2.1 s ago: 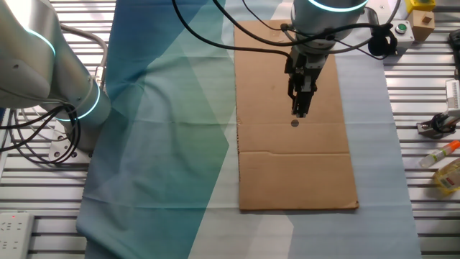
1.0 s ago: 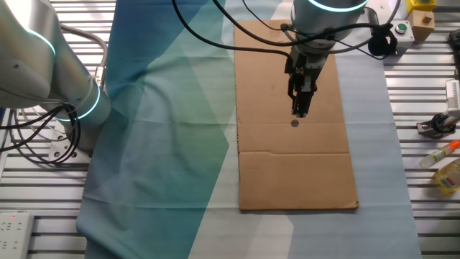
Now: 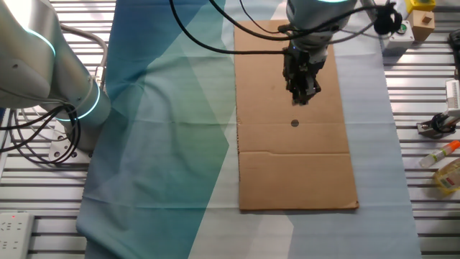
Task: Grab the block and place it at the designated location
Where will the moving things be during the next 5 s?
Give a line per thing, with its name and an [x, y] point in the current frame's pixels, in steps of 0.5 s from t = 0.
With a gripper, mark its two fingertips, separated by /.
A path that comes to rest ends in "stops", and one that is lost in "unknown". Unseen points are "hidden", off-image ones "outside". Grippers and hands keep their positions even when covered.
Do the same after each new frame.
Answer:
gripper: [290, 87]/[297, 103] [294, 93]/[294, 94] [296, 89]/[296, 89] [306, 76]/[306, 76] stops

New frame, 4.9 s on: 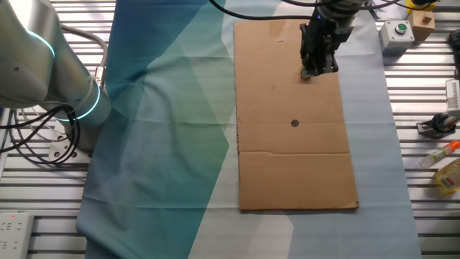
gripper: [305, 74]/[305, 74] [306, 74]/[306, 74] [306, 74]/[306, 74] [305, 74]/[305, 74] [305, 74]/[306, 76] [306, 74]/[309, 81] [308, 77]/[311, 84] [313, 69]/[317, 83] [318, 67]/[322, 80] stops

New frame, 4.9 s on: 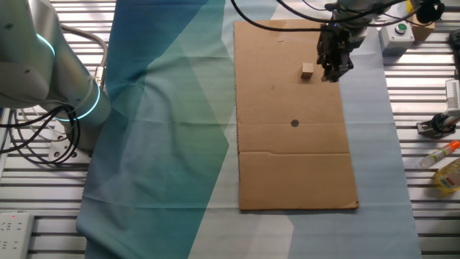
gripper: [320, 65]/[324, 78] [321, 68]/[323, 76] [322, 72]/[322, 72] [321, 72]/[321, 72] [322, 72]/[322, 72] [322, 72]/[322, 72] [322, 69]/[322, 69] [323, 60]/[323, 60] [323, 55]/[323, 56] [320, 44]/[323, 58] [318, 45]/[323, 63]

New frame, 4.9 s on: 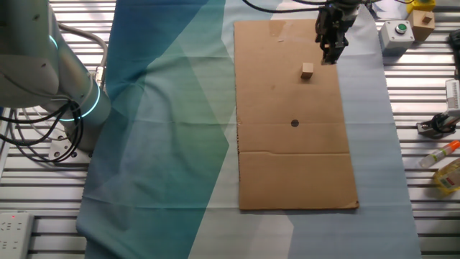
gripper: [318, 46]/[323, 64] [317, 50]/[322, 68] [316, 54]/[322, 71] [316, 54]/[320, 72] [315, 56]/[317, 74] [314, 57]/[316, 74] [314, 61]/[315, 73] [313, 64]/[315, 75] [313, 64]/[315, 75] [314, 66]/[315, 73] [315, 64]/[317, 72]

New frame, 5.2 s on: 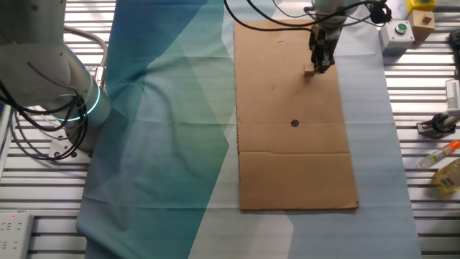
small wooden block: [309, 70] [312, 74] [314, 82] [318, 92] [321, 102] [315, 108] [307, 112] [302, 116] stops
gripper: [316, 64]/[318, 72] [319, 69]/[320, 77] [320, 77]/[322, 85] [321, 89]/[324, 97] [329, 99]/[332, 108] [321, 101]/[324, 110] [312, 105]/[315, 114] [308, 109]/[311, 118] stops

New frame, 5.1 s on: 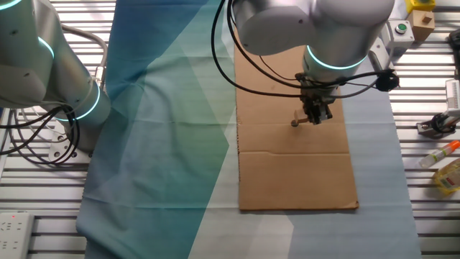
gripper: [307, 109]/[311, 118] [307, 109]/[311, 118] [307, 109]/[311, 118] [307, 109]/[310, 118] [307, 111]/[310, 120] [305, 114]/[308, 123] [304, 115]/[308, 123] [304, 115]/[308, 124] [303, 116]/[307, 124] [302, 112]/[309, 127] [303, 108]/[312, 127]

